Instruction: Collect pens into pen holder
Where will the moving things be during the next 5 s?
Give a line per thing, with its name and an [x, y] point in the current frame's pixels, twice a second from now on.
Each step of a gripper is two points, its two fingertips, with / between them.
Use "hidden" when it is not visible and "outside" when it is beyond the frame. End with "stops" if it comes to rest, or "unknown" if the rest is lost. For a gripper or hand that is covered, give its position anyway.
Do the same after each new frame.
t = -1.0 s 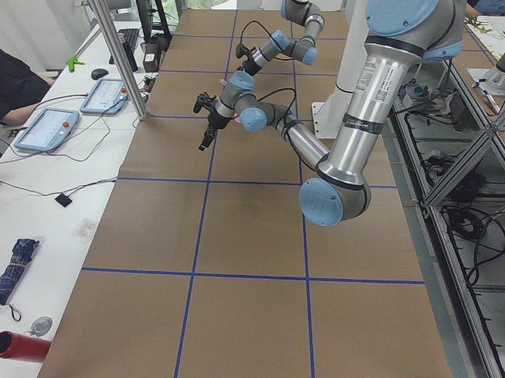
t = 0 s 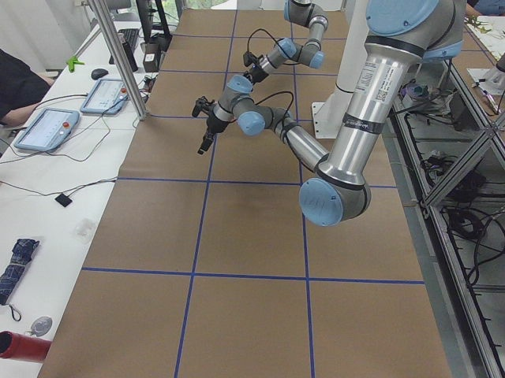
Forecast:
robot's left gripper: [200, 154]/[205, 141] [196, 154]/[201, 141] [188, 163]/[198, 150] [179, 178]/[197, 167] [179, 207]/[198, 191] [190, 248]/[207, 226] [200, 274]/[213, 250] [202, 262]/[212, 235] stops
robot's right gripper: [235, 96]/[235, 93] [234, 90]/[233, 81] [230, 68]/[230, 58] [231, 44]/[230, 32] [237, 20]/[234, 11] [241, 13]/[239, 4] [245, 12]/[245, 5] [250, 11]/[250, 5] [251, 8]/[251, 2] stops

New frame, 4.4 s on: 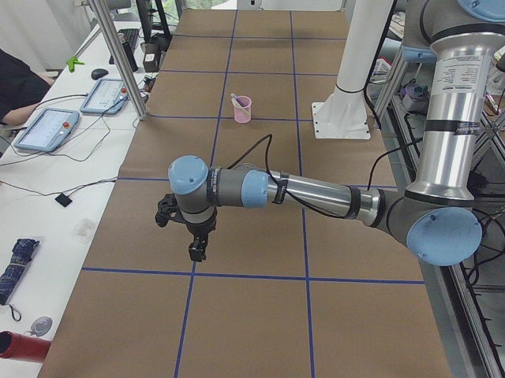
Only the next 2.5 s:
robot's left gripper: [203, 258]/[212, 231] [203, 258]/[212, 231] [202, 259]/[212, 232] [205, 272]/[213, 244] stops

